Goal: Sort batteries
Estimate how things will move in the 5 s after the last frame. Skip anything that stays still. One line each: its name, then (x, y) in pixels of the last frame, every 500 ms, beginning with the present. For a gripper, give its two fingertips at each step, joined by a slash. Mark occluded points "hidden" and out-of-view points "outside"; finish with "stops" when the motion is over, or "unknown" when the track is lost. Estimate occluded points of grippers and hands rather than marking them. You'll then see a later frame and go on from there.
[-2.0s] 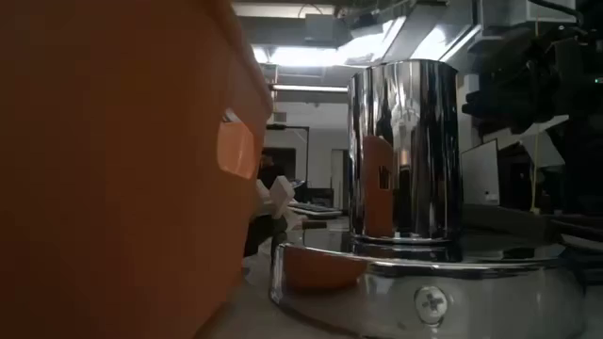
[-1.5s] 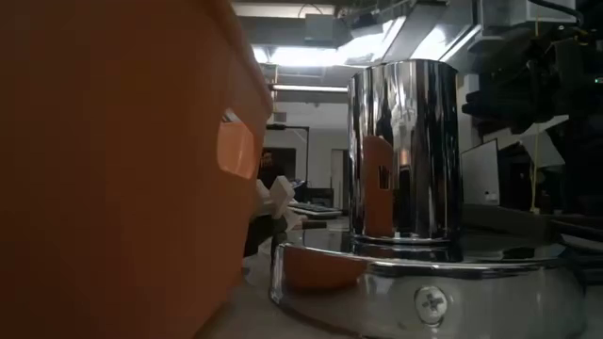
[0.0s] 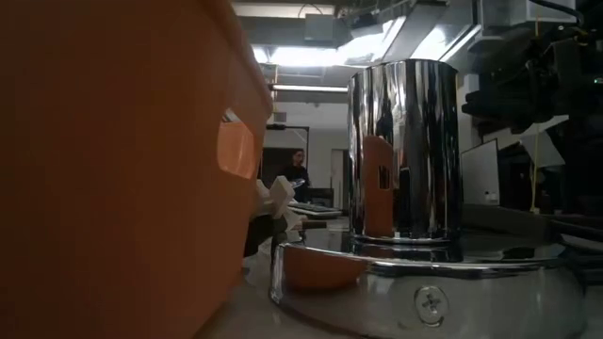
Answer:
right gripper: (463, 109)/(467, 97) (462, 109)/(467, 97) (460, 108)/(465, 94) (452, 104)/(457, 91) (444, 99)/(450, 87) stops

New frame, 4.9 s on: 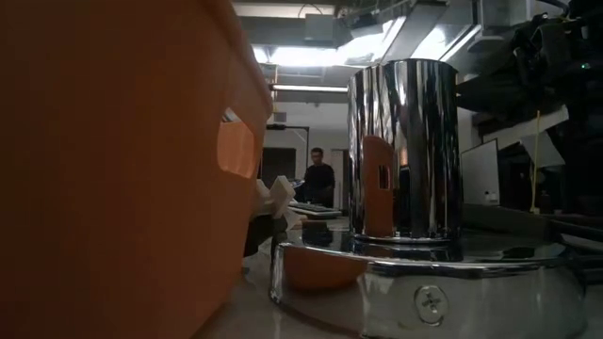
right gripper: (443, 98)/(449, 87) (443, 97)/(449, 85) (439, 91)/(445, 79) (415, 80)/(422, 69) (387, 101)/(402, 92) (382, 157)/(406, 153) (383, 206)/(410, 201) (390, 221)/(410, 218) (393, 223)/(405, 221) (334, 166)/(340, 160) (221, 24)/(228, 17)

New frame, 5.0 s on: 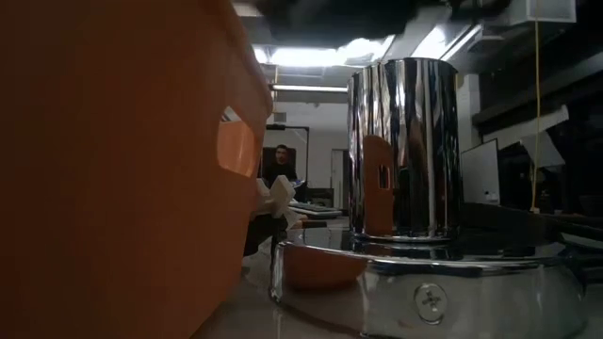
chrome lamp base: (419, 224) (419, 224) (416, 224) (401, 222) stops
right gripper: (221, 24)/(228, 17) (165, 24)/(172, 17) (155, 82)/(168, 75) (165, 93)/(189, 85) (215, 113)/(236, 110) (265, 132)/(283, 135) (290, 161)/(306, 163) (296, 194)/(311, 194) (303, 228)/(317, 224) (303, 221)/(315, 217) (303, 213)/(314, 210)

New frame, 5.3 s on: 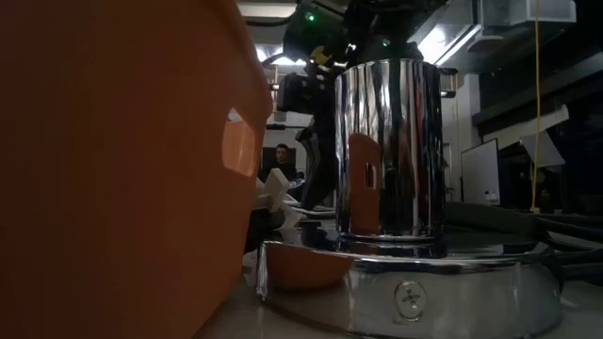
right gripper: (302, 209)/(313, 205) (302, 209)/(313, 206) (302, 210)/(313, 206) (305, 212)/(305, 207) (308, 216)/(301, 210) (308, 221)/(303, 216) (309, 226)/(305, 222) (303, 214)/(299, 210) (286, 175)/(282, 171) (265, 152)/(261, 147) (237, 149)/(233, 144)

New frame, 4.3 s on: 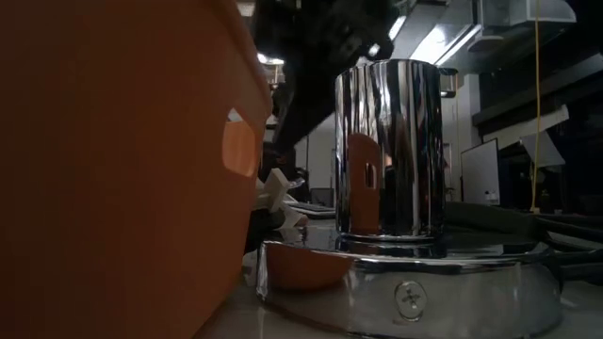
orange plastic bin: (121, 169) (121, 170) (122, 171) (122, 172) (131, 208) (134, 213) stops
right gripper: (276, 153)/(272, 148) (248, 150)/(244, 145) (221, 148)/(216, 143) (193, 146)/(188, 140) (180, 145)/(174, 137) (184, 141)/(171, 132) (212, 33)/(203, 25) (319, 142)/(330, 133) (312, 173)/(300, 169) (297, 191)/(285, 187) (296, 206)/(285, 202)
left gripper: outside outside outside outside (16, 205)/(25, 200) (24, 217)/(33, 212) (19, 226)/(28, 221) (9, 235)/(19, 231) (9, 228)/(19, 224) (5, 193)/(17, 188) outside

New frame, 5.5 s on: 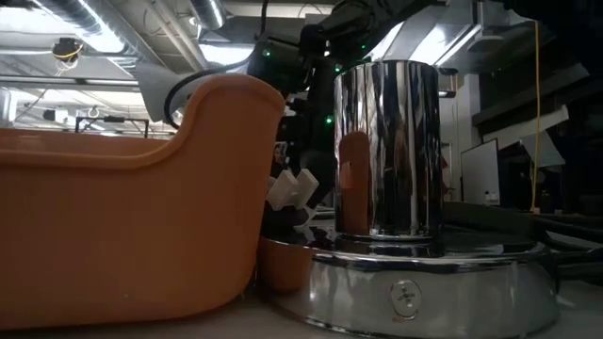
right gripper: (295, 223)/(285, 218) (295, 223)/(285, 218) (295, 223)/(285, 218) (293, 224)/(288, 220) (281, 204)/(276, 200) (269, 183)/(264, 179) (256, 170)/(251, 165) (242, 163)/(236, 157) (257, 173)/(244, 166) (264, 180)/(250, 173) (279, 198)/(266, 192)

